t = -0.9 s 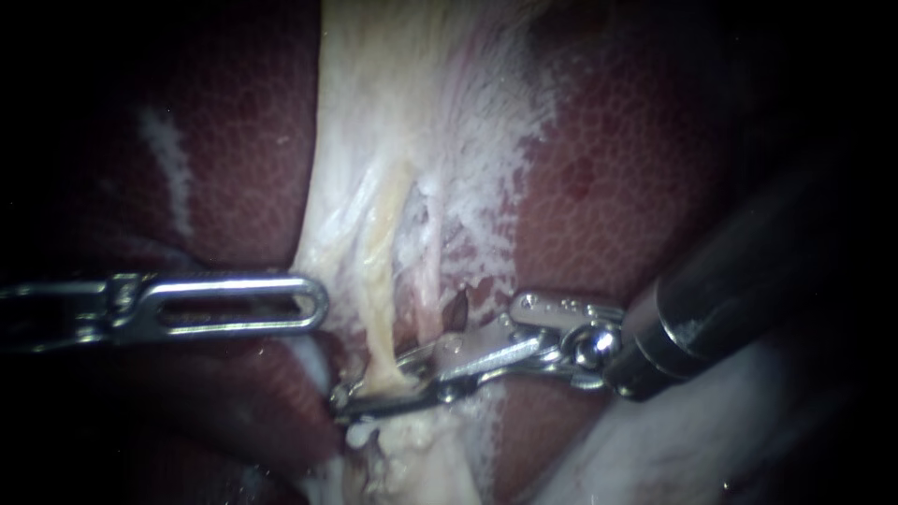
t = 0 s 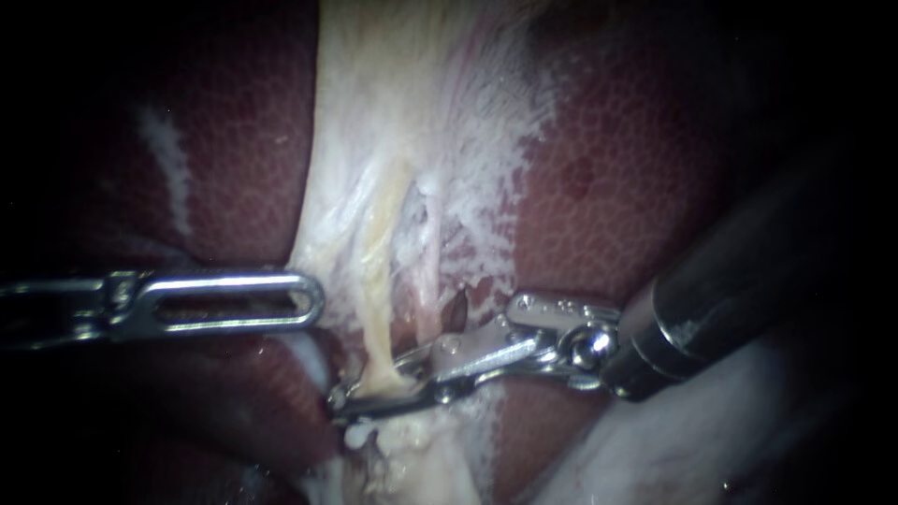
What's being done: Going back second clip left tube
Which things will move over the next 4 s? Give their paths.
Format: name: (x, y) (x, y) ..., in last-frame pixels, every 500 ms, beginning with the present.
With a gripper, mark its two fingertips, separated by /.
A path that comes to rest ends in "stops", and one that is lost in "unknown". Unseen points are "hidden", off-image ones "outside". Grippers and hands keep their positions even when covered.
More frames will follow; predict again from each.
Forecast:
white surgical clip: (379, 398) (379, 383) (380, 380) (382, 379) (383, 380) (384, 382) (387, 382) (395, 379) (400, 377)
yellowish tissue tube: (376, 275) (375, 269) (375, 268) (375, 268) (375, 268) (375, 269) (378, 269) (395, 265) (406, 262)
left gripper: (324, 297)/(319, 304) (323, 296)/(317, 303) (322, 296)/(317, 303) (322, 296)/(316, 303) (321, 296)/(315, 303) (320, 295)/(315, 302) (325, 291)/(320, 299) (346, 283)/(339, 291) (358, 278)/(351, 286)
right gripper: (333, 400)/(338, 417) (337, 371)/(349, 439) (346, 359)/(363, 439) (355, 351)/(378, 434) (405, 324)/(428, 413) (482, 284)/(501, 381) (537, 253)/(554, 358) stops

